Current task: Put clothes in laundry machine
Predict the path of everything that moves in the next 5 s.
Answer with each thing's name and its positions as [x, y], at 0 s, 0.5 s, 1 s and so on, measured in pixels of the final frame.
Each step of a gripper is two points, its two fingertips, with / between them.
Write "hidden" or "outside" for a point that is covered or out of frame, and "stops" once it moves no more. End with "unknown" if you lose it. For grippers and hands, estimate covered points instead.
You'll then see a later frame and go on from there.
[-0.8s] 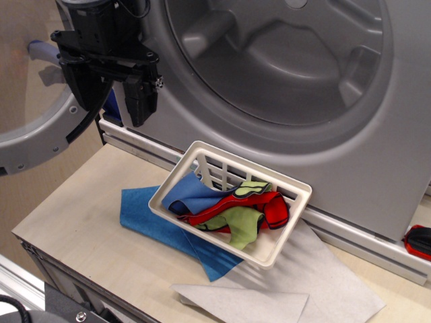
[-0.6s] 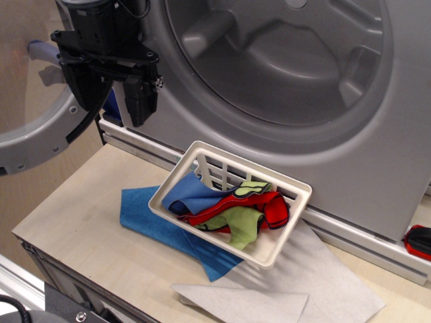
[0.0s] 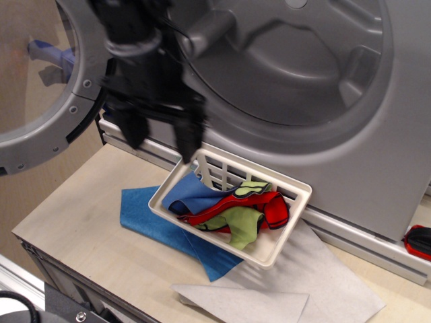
blue cloth: [193, 196] [193, 196] [194, 197] [195, 197] [189, 198] [183, 168] [196, 125] [227, 89] [256, 70] [264, 68] [267, 66]
red cloth with black trim: [244, 210] [244, 210] [243, 211] [243, 213] [236, 207] [228, 175] [247, 128] [277, 88] [305, 62] [312, 59] [309, 66]
green cloth: [239, 217] [239, 217] [238, 218] [237, 218] [231, 215] [229, 183] [252, 137] [285, 97] [309, 73] [312, 74] [309, 79]
black robot gripper: [135, 147]/[188, 162] [176, 174]/[225, 189] [180, 184]/[225, 199] [184, 194]/[225, 210] [191, 199]/[215, 209] [193, 164]/[209, 171] [209, 118]/[223, 124] [240, 79]/[254, 85] [268, 59]/[281, 64] [271, 58]/[291, 64] [267, 58]/[298, 67]

